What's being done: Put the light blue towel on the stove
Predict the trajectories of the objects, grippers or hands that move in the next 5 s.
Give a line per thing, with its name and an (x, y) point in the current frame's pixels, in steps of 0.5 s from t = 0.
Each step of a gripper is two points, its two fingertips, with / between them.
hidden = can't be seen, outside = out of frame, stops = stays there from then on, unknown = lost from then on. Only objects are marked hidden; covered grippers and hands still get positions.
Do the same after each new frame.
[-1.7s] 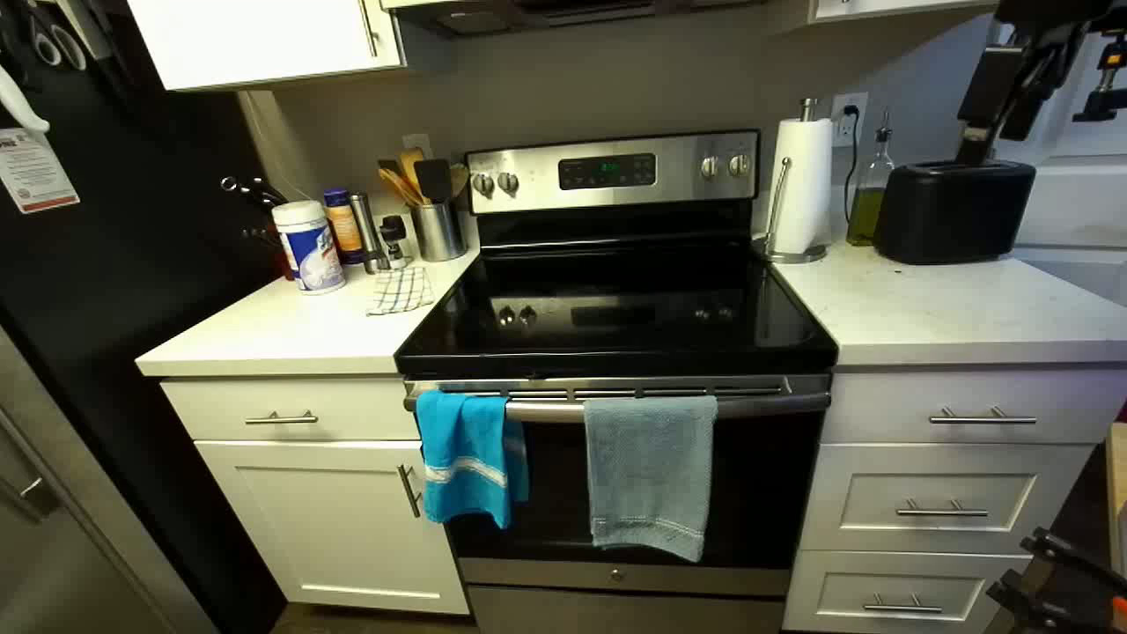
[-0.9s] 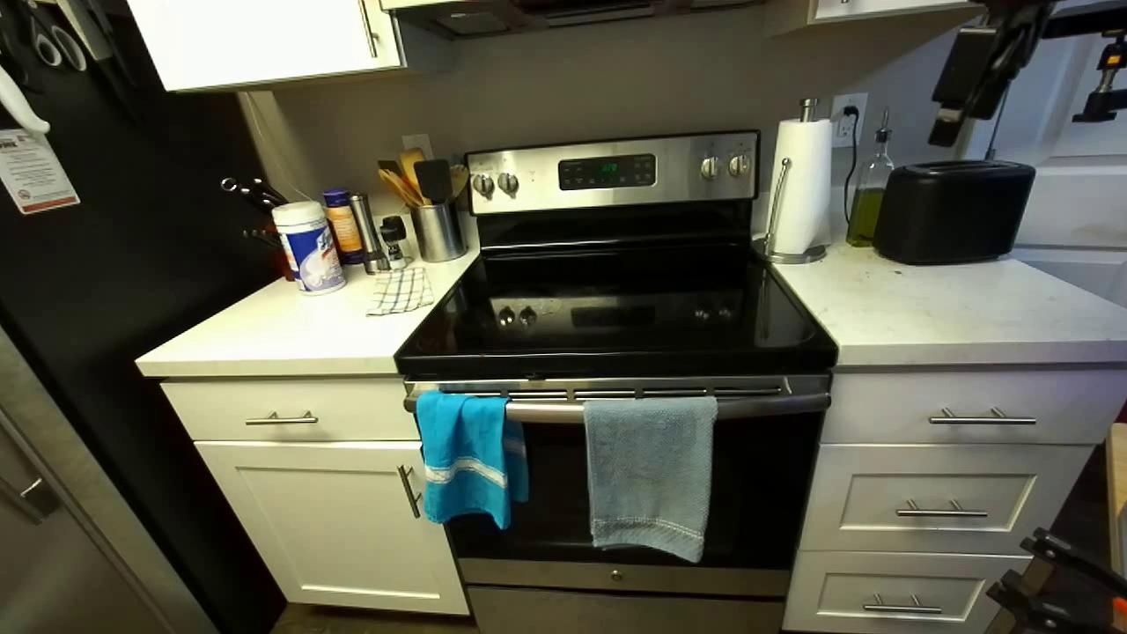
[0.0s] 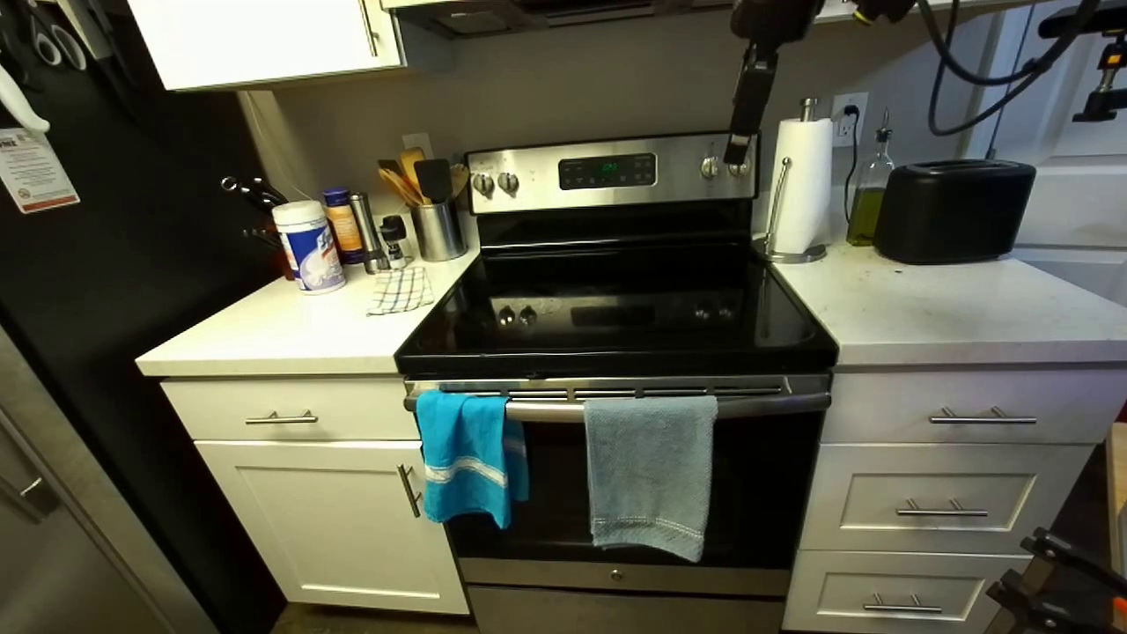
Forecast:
gripper: (740, 126)/(732, 160) (697, 179)/(698, 222) (665, 241)/(671, 286) (650, 265)/(656, 310) (648, 266)/(654, 311) (612, 354)/(621, 396) (606, 368)/(613, 404) (613, 367)/(620, 398) (626, 380)/(633, 408) (641, 393)/(649, 422) (651, 402)/(658, 432)

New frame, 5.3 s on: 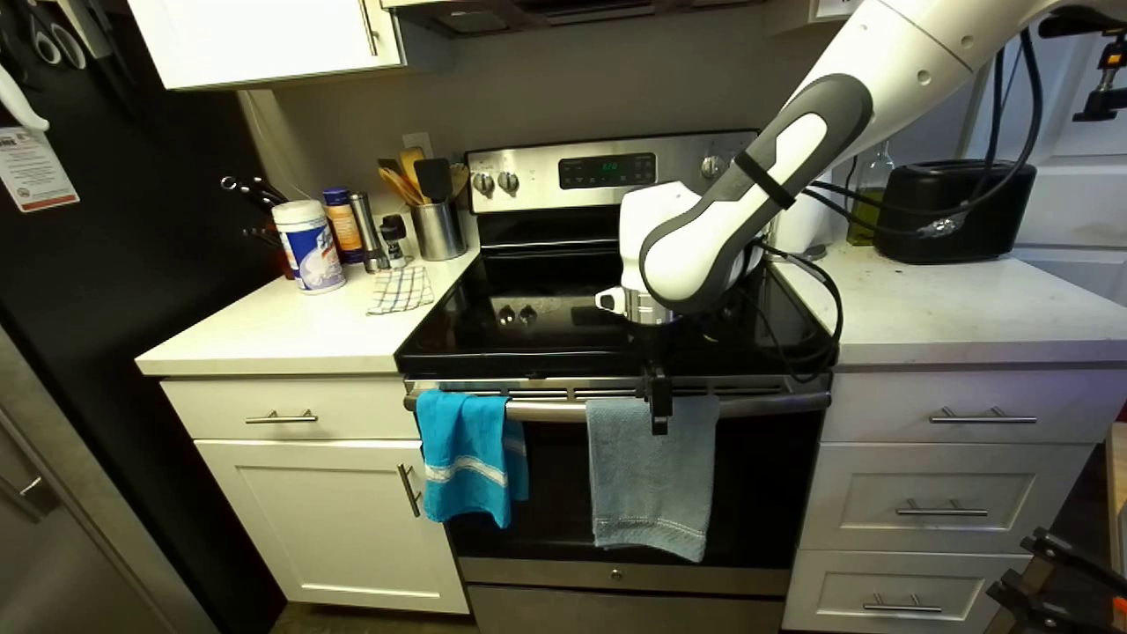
gripper: (652, 402)/(659, 432) (664, 396)/(670, 425) (661, 394)/(669, 425) (652, 379)/(660, 415) (651, 389)/(658, 426) (648, 395)/(655, 434) (645, 391)/(653, 431) (646, 395)/(654, 434) (645, 400)/(651, 433) (645, 400)/(647, 414) (637, 401)/(638, 404)

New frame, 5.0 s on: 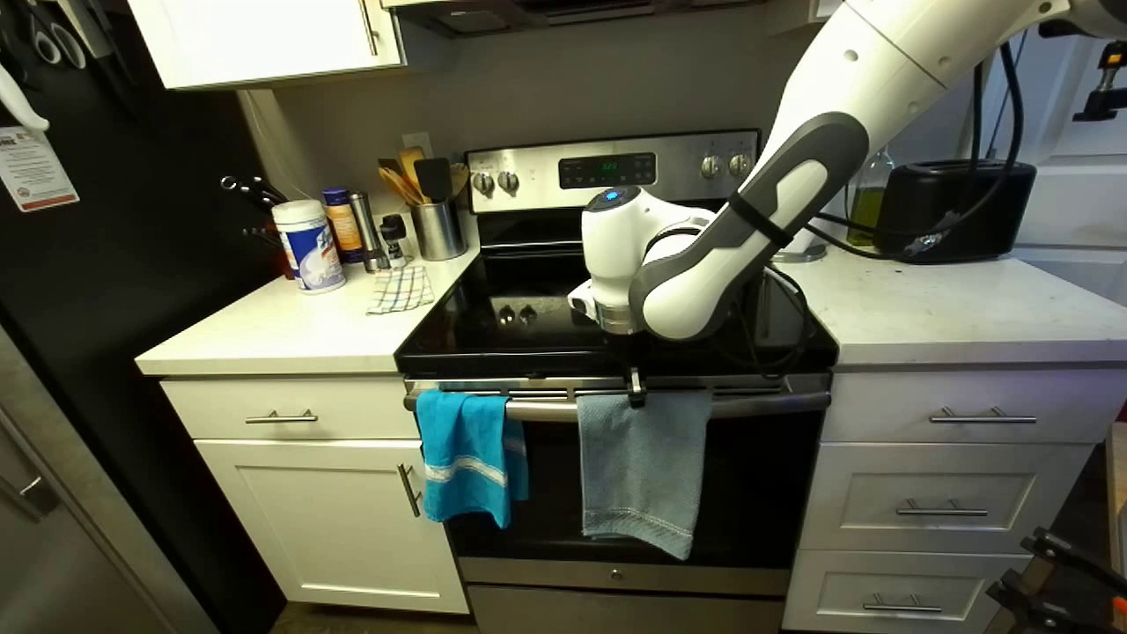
light blue towel: (643, 468) (639, 467) (634, 453) (629, 428) (628, 401) (634, 372) (639, 348) (645, 326) (649, 316) (655, 309) (663, 322)
gripper: (637, 401)/(638, 404) (635, 401)/(636, 403) (632, 383)/(632, 385) (633, 351)/(633, 353) (633, 314)/(633, 315) (643, 281)/(642, 282) (651, 264)/(651, 265) (664, 243)/(663, 244) (663, 241)/(663, 242) (672, 231)/(671, 232) (678, 219)/(676, 222)

